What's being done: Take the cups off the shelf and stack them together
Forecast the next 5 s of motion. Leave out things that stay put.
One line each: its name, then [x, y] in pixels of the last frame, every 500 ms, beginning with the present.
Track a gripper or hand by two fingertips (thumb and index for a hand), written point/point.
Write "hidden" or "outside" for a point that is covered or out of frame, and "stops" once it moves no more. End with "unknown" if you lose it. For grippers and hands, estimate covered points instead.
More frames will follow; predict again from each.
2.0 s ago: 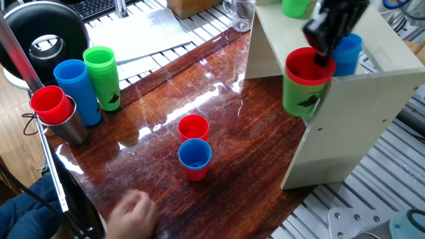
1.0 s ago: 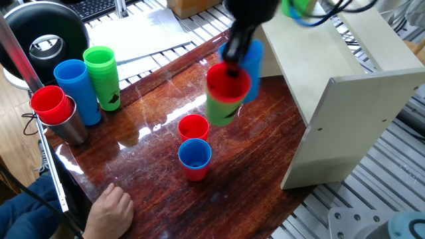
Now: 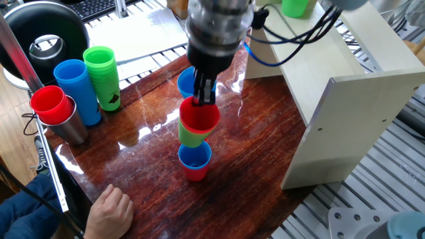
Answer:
red cup: [199, 119] [199, 127] [198, 134] [198, 138] [198, 139] [199, 139] [202, 139] [206, 142] [201, 143] [202, 143] [208, 149]
green cup with black mark: [196, 127] [196, 135] [195, 140] [195, 144] [195, 145] [196, 145] [200, 146] [203, 149] [199, 149] [200, 149] [205, 153]
blue cup: [197, 90] [194, 98] [192, 105] [192, 108] [192, 109] [192, 109] [196, 110] [199, 113] [195, 114] [195, 115] [199, 120]
red cup: [194, 131] [194, 131] [194, 131] [194, 131] [194, 131] [195, 132] [199, 133] [200, 133] [199, 133] [200, 133] [204, 133]
blue cup: [195, 156] [195, 156] [195, 156] [195, 156] [195, 156] [195, 156] [198, 157] [198, 157] [198, 158] [198, 157] [202, 161]
human hand: [111, 185]/[119, 189] [110, 185]/[118, 189] [110, 185]/[118, 189] [114, 185]/[123, 187] [131, 170]/[147, 168] [155, 138]/[180, 136] [159, 139]/[184, 140] [159, 139]/[185, 139] [157, 141]/[179, 137] [152, 145]/[172, 142] [126, 165]/[135, 163]
gripper: [198, 105]/[198, 104] [197, 114]/[197, 113] [196, 121]/[196, 121] [196, 124]/[196, 124] [196, 125]/[196, 125] [195, 125]/[195, 124] [200, 125]/[200, 124] [204, 129]/[204, 129] [199, 129]/[199, 129] [199, 130]/[199, 130] [204, 137]/[204, 136]

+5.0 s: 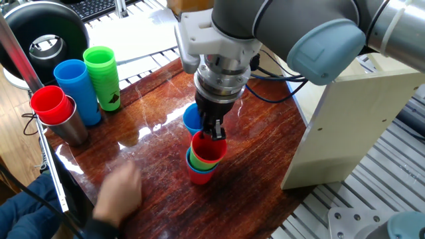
red cup: [208, 149] [210, 147] [201, 153] stops
blue cup: [199, 120] [201, 121] [208, 128] stops
human hand: [126, 165]/[135, 163] [126, 177]/[132, 175] stops
gripper: [204, 137]/[204, 136] [208, 138]/[206, 133] [207, 138]/[203, 125] [206, 138]/[202, 125] [228, 121]/[226, 112] [257, 95]/[256, 94] [240, 94]/[240, 94] [237, 90]/[237, 90] [258, 69]/[258, 67] [259, 71]/[259, 70] [253, 72]/[253, 72]

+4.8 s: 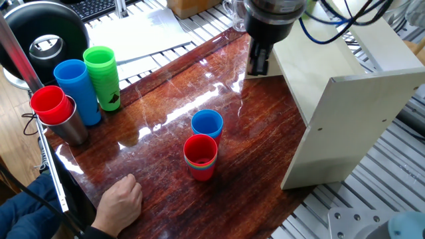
gripper: [254, 74]/[254, 74] [256, 69]/[256, 68] [288, 25]/[287, 20] [319, 1]/[319, 0] [311, 6]/[311, 5] [311, 8]/outside outside outside outside outside outside

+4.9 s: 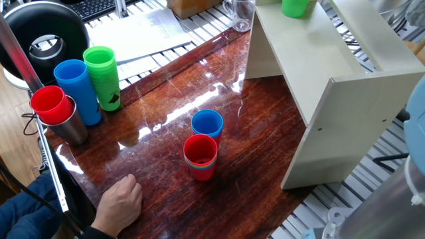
green cup: [295, 5] [296, 5] [300, 3] [283, 5] [273, 14] [285, 17] [302, 12] [306, 11] [295, 17] [294, 18] [301, 15]
gripper: outside outside outside outside [270, 10]/[270, 9] [283, 21]/[283, 20] [305, 6]/[305, 5] [306, 10]/[306, 9] [287, 21]/[287, 21] [294, 13]/[294, 12] [305, 10]/[305, 9]

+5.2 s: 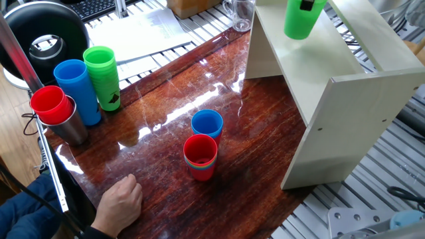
green cup: [304, 14] [285, 26] [265, 39] [259, 44] [253, 46] [238, 54] [223, 73] [215, 98] [212, 109] [208, 119] [207, 121]
gripper: [304, 10]/[304, 10] [277, 22]/[277, 22] [253, 44]/[253, 43] [258, 47]/[258, 47] [252, 49]/[252, 49] [231, 59]/[232, 58] [217, 80]/[217, 80] [210, 104]/[211, 103] [207, 116]/[207, 115] [204, 120]/[208, 104] [216, 95]/[216, 94]

